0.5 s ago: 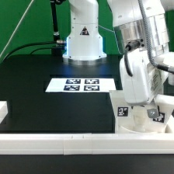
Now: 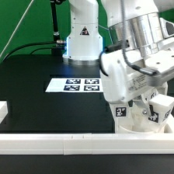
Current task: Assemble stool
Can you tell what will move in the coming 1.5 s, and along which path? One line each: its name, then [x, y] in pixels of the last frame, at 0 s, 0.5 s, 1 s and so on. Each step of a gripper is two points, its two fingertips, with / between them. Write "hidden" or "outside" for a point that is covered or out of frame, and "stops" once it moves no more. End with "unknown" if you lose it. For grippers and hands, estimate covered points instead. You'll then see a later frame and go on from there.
gripper: [160, 108]/[150, 114] [163, 109]/[151, 113] [163, 110]/[150, 113] [172, 88]/[151, 92]

